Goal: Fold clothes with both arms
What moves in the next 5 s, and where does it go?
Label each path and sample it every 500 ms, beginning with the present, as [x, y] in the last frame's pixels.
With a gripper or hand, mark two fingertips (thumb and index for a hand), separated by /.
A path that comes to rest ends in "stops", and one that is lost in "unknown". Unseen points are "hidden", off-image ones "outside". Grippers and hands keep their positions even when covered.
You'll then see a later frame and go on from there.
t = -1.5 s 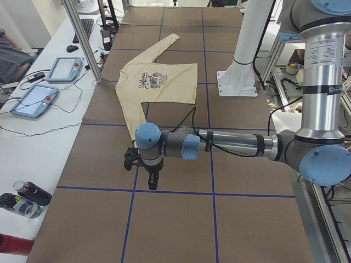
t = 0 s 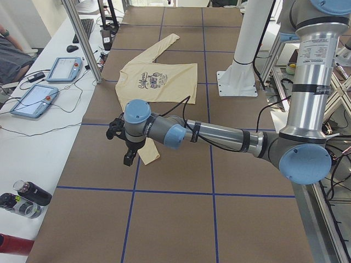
seated person's hand: outside outside [4, 17]/[1, 14] [6, 26]/[7, 25] [8, 36]/[12, 35] [10, 40]/[14, 39] [12, 43]/[16, 42] stops
robot's right gripper: [170, 4]/[169, 1] [169, 14]/[168, 11] [170, 26]/[170, 22] [172, 34]/[173, 31] [174, 37]/[174, 33] [175, 37]/[175, 33] [175, 37]/[175, 34] [175, 37]/[175, 35] [174, 37]/[175, 36] [173, 35]/[173, 35] [170, 33]/[170, 32]

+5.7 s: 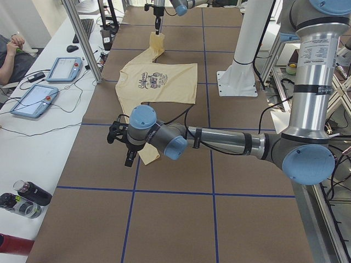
seated person's hand: [16, 44]/[19, 41] [17, 45]/[20, 42] [6, 39]/[5, 35] [5, 32]/[4, 31] [6, 26]/[8, 26] [7, 22]/[10, 23] stops
robot's right gripper: [158, 35]/[158, 34] [153, 34]/[153, 34] [149, 31]/[149, 31] [145, 32]/[145, 32] [140, 43]/[140, 43] [140, 56]/[140, 56] [141, 68]/[142, 68] [144, 78]/[144, 78] [146, 82]/[146, 82] [144, 83]/[145, 79] [140, 76]/[143, 71]

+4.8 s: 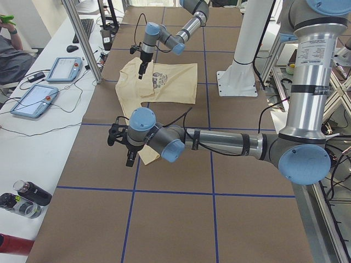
robot's left gripper: [129, 163]/[134, 145] [139, 157]/[141, 141] [146, 160]/[148, 146] [147, 164]/[149, 151] [149, 163]/[151, 151] [149, 163]/[151, 152] [150, 164]/[152, 154] [150, 163]/[151, 155] [151, 158]/[151, 158] [151, 145]/[152, 145] [143, 123]/[143, 122]
robot's right gripper: [140, 79]/[143, 74] [141, 71]/[144, 66] [142, 69]/[145, 64] [142, 68]/[146, 63] [142, 67]/[145, 63] [142, 67]/[145, 63] [141, 67]/[145, 63] [141, 67]/[145, 63] [141, 67]/[145, 62] [144, 62]/[147, 58] [147, 50]/[151, 47]

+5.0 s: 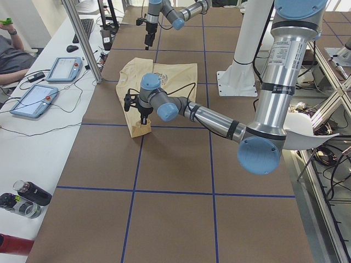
pale yellow long-sleeved shirt: [151, 89] [152, 87] [153, 85] [153, 83] stops
seated person's hand: [4, 24]/[7, 22] [5, 22]/[7, 21] [5, 21]/[8, 20] [6, 20]/[9, 19] [7, 21]/[10, 19] [7, 21]/[10, 19] [7, 21]/[11, 19] [7, 22]/[11, 21] [15, 21]/[18, 20] outside outside
robot's left gripper: [143, 124]/[143, 124] [137, 93]/[137, 93] [138, 69]/[138, 69] [146, 53]/[146, 53] [152, 43]/[152, 43] [153, 43]/[153, 43] [150, 44]/[150, 44] [151, 43]/[151, 43] [151, 46]/[151, 46] [157, 55]/[157, 55] [167, 62]/[167, 61]
robot's right gripper: [147, 51]/[151, 48] [157, 39]/[159, 35] [162, 32]/[163, 27] [162, 31]/[162, 26] [162, 32]/[162, 27] [161, 32]/[162, 27] [161, 32]/[162, 27] [161, 33]/[162, 28] stops

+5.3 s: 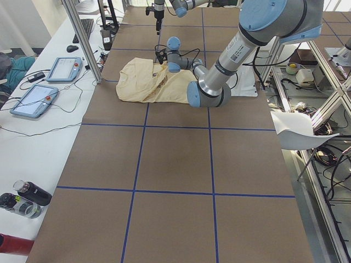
robot's left gripper: [169, 62]/[169, 62] [171, 63]/[170, 61] [173, 68]/[169, 56] [175, 73]/[173, 60] [175, 82]/[174, 68] [179, 90]/[177, 76] stops
robot's right gripper: [159, 35]/[160, 29] [158, 35]/[160, 29] [160, 36]/[161, 31] [166, 44]/[168, 40] [176, 55]/[179, 53] [186, 63]/[189, 61] [190, 64]/[192, 61] [191, 64]/[193, 61] stops

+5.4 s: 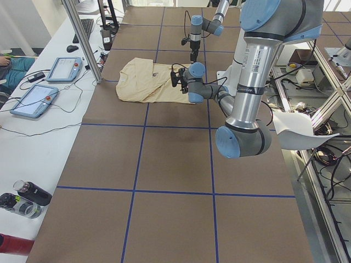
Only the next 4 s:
robot's left gripper: [181, 90]/[179, 77] [181, 90]/[179, 76] [181, 89]/[179, 76] [181, 90]/[179, 77] [182, 90]/[179, 77] [182, 90]/[180, 77] [182, 90]/[180, 77] [183, 92]/[180, 79] [187, 98]/[184, 86]

